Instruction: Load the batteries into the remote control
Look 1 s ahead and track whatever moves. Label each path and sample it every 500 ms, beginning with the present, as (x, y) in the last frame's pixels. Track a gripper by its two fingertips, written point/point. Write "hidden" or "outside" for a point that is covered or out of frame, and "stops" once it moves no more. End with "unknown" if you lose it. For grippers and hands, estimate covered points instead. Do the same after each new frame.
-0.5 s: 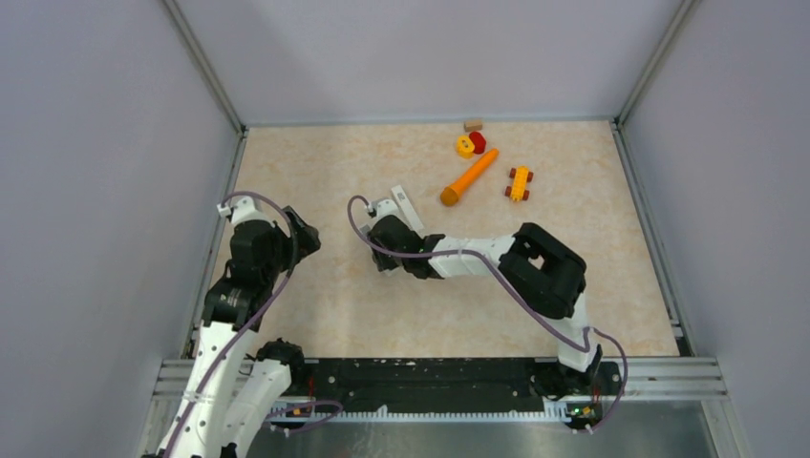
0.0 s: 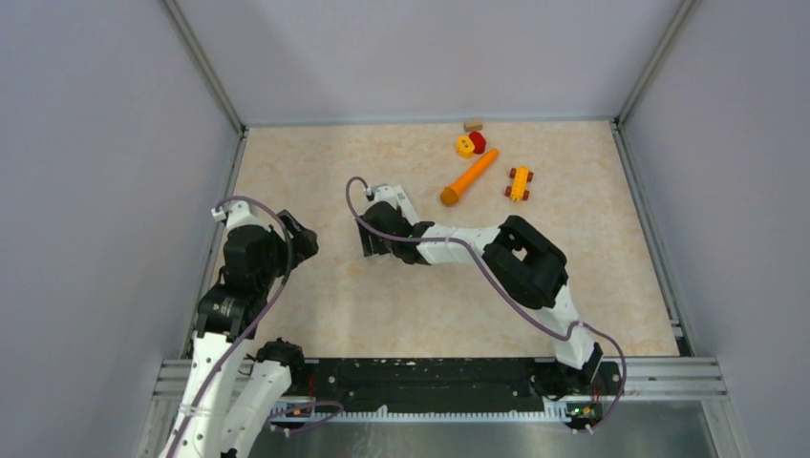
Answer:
robot's left gripper: (280, 253)/(312, 234) (297, 252)/(329, 238) (260, 221)/(299, 211)
robot's right gripper: (365, 244)/(386, 238) (382, 232)/(408, 226) (509, 185)/(552, 189)

